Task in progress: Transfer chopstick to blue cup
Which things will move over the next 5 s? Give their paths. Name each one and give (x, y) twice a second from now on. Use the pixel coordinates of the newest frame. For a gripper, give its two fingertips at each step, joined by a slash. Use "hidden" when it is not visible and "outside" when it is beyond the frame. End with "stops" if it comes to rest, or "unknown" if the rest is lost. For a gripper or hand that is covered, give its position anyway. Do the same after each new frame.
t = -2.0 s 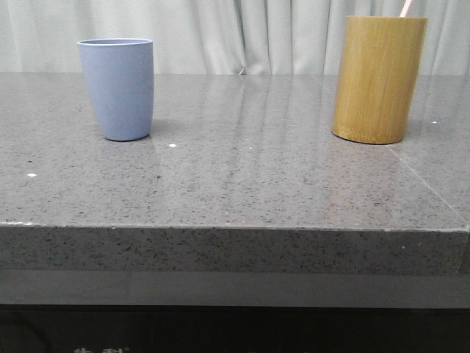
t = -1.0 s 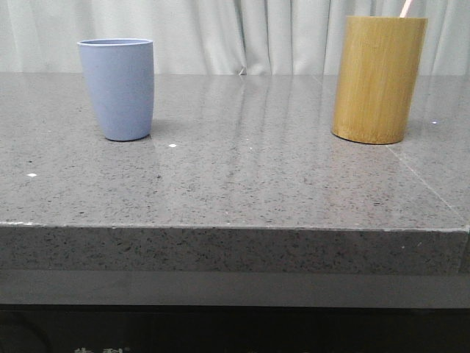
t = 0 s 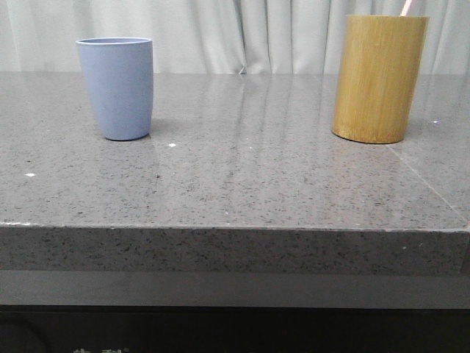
blue cup: (119, 88) (119, 88) (119, 88) (119, 88) (119, 88) (119, 88) (166, 85) (227, 81) (278, 78) (281, 85) (283, 89)
black gripper: outside outside outside outside outside (62, 60)/(114, 57) (115, 56)/(156, 54) (185, 52)/(211, 49) (240, 45)/(257, 43) (218, 26)/(251, 27) (187, 3)/(223, 7)

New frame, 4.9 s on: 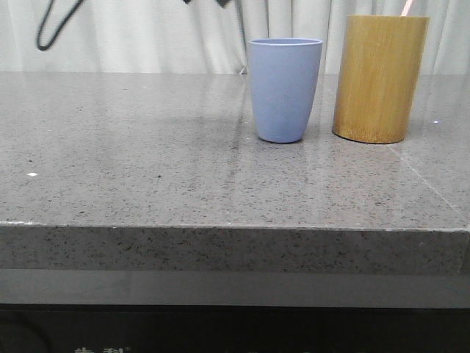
pink chopstick: (403, 15) (403, 15) (403, 15) (403, 15) (403, 15) (403, 15) (401, 14) (395, 12) (390, 9) (379, 8) (332, 11)

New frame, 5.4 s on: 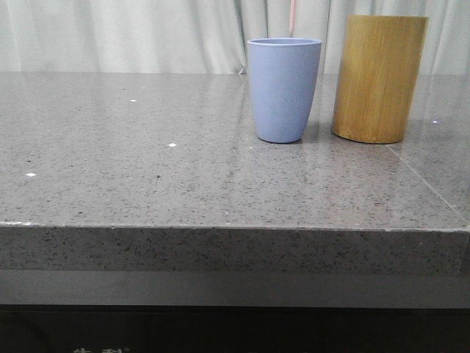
pink chopstick: (292, 13) (295, 22) (255, 24) stops

